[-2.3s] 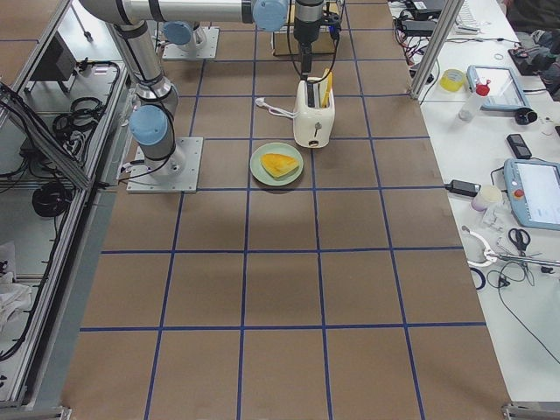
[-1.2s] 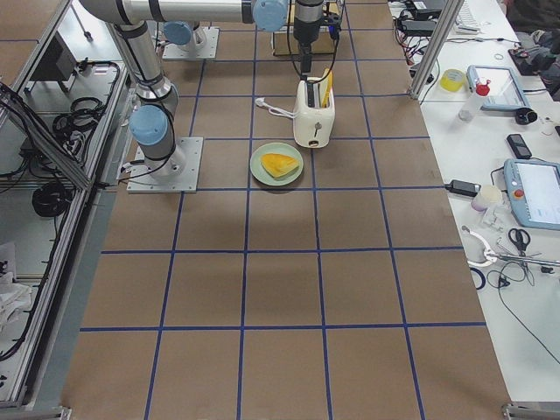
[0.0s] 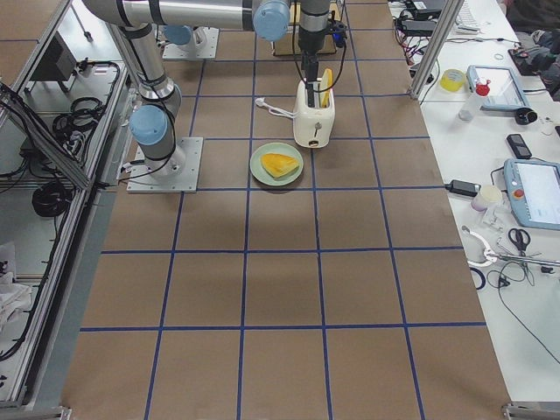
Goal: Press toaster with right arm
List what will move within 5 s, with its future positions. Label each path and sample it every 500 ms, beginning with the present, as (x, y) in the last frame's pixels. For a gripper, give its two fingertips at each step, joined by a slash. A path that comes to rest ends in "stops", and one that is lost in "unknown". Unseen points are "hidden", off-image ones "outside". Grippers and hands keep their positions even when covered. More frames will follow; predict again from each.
black robot gripper: (310, 90)/(313, 90) (322, 104)/(326, 104) (332, 106)/(336, 106) (339, 109)/(345, 109) (329, 117)/(334, 117) (323, 123)/(328, 123) (322, 123)/(327, 124) (321, 124)/(326, 125) stops

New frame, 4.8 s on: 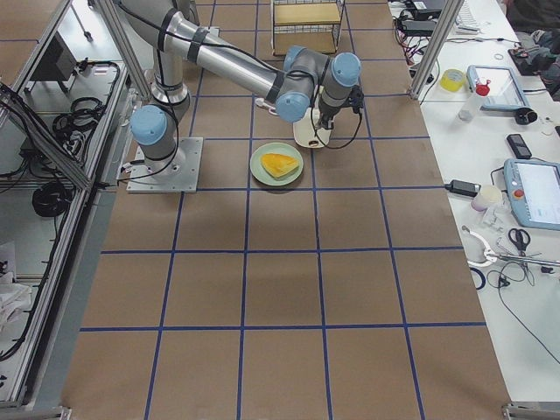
black robot gripper: (319, 127)/(325, 129) (319, 127)/(325, 129) (319, 129)/(324, 131) (318, 132)/(323, 134) (317, 134)/(323, 136) (317, 136)/(322, 137) (317, 137)/(322, 139) (318, 131)/(323, 132) (319, 124)/(324, 124) (319, 111)/(324, 111) (319, 93)/(323, 93)

